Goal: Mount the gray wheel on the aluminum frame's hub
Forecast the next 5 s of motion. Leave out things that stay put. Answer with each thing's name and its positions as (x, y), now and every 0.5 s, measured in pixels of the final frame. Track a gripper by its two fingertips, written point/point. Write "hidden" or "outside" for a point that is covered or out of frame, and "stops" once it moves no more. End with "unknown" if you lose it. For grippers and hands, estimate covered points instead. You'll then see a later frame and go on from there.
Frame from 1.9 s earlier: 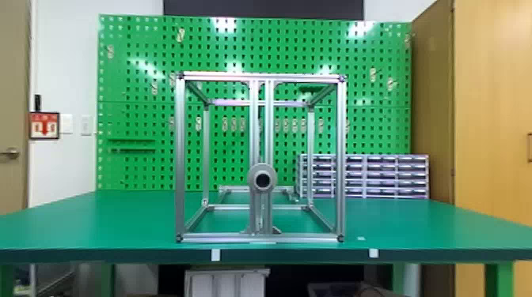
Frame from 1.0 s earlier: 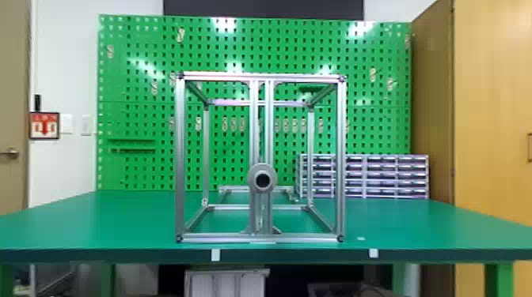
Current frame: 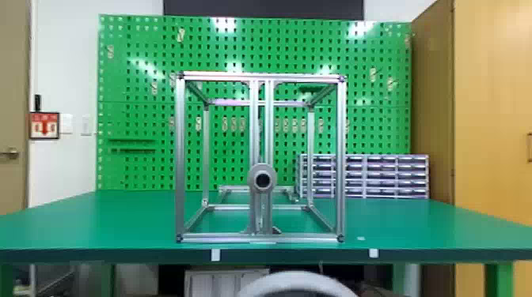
gray five-spoke wheel: (298, 295) (291, 279) (283, 251) (276, 210) (263, 198) (257, 200) (254, 202) (252, 200) (250, 198) stops
robot's left gripper: outside (129, 286)/(178, 294) (138, 255)/(188, 263) (139, 257)/(191, 266) (155, 245)/(205, 255) (165, 224)/(215, 235) (160, 204)/(207, 212) (163, 201)/(198, 205) (167, 202)/(186, 203) (171, 200)/(184, 200) (176, 202)/(186, 201)
robot's right gripper: outside outside (348, 255)/(354, 256) (342, 221)/(348, 222) (325, 214)/(330, 215) (317, 215)/(322, 217) (313, 220)/(318, 222) (313, 215)/(318, 217) stops

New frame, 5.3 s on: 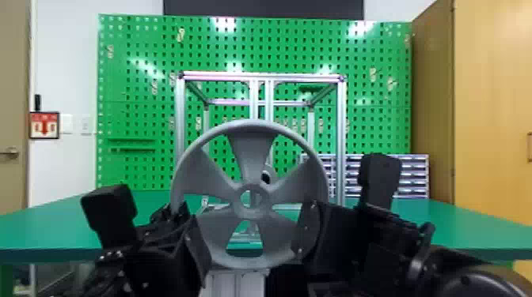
gray five-spoke wheel: (249, 195) (254, 194) (257, 187) (259, 184) (260, 182) (261, 180) stops
robot's left gripper: (177, 202)/(188, 200) (188, 193)/(198, 191) (194, 188)/(205, 187) (200, 183)/(210, 182) (203, 180)/(213, 179) (203, 179)/(213, 178) (206, 175)/(216, 174) (207, 173)/(217, 172) (205, 177)/(215, 176) (205, 172)/(215, 172) (204, 171)/(214, 171)
robot's right gripper: (314, 215)/(319, 216) (314, 212)/(319, 214) (314, 206)/(319, 207) (313, 204)/(318, 206) (313, 199)/(318, 200) (311, 198)/(316, 199) (311, 195)/(315, 196) (310, 196)/(315, 197) (312, 199)/(317, 200) (315, 196)/(319, 197) (315, 196)/(320, 197)

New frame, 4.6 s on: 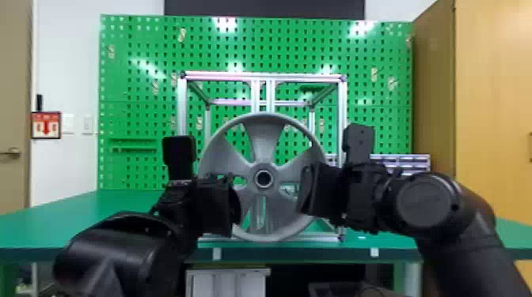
robot's left gripper: (205, 172)/(214, 172) (204, 172)/(214, 171) (202, 172)/(216, 172) (197, 174)/(220, 173) (188, 176)/(226, 174) (184, 176)/(228, 175) (184, 177)/(229, 175) (176, 175)/(222, 174) (150, 192)/(201, 191) (123, 223)/(176, 223) (98, 259)/(153, 263)
robot's right gripper: (315, 196)/(320, 197) (316, 196)/(320, 197) (316, 197)/(322, 199) (309, 195)/(328, 200) (301, 192)/(338, 202) (299, 190)/(341, 201) (300, 189)/(342, 201) (301, 188)/(344, 201) (317, 204)/(363, 219) (331, 242)/(380, 254) (350, 289)/outside

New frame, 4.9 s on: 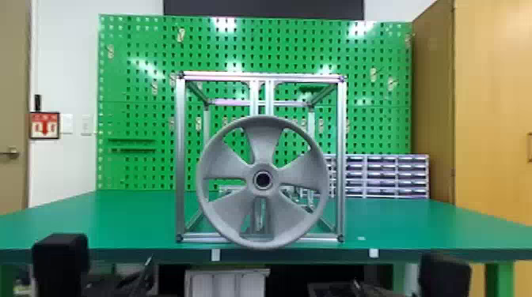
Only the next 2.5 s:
robot's left gripper: (103, 253)/(157, 256) outside outside outside outside outside
robot's right gripper: (348, 281)/(401, 290) outside outside outside stops

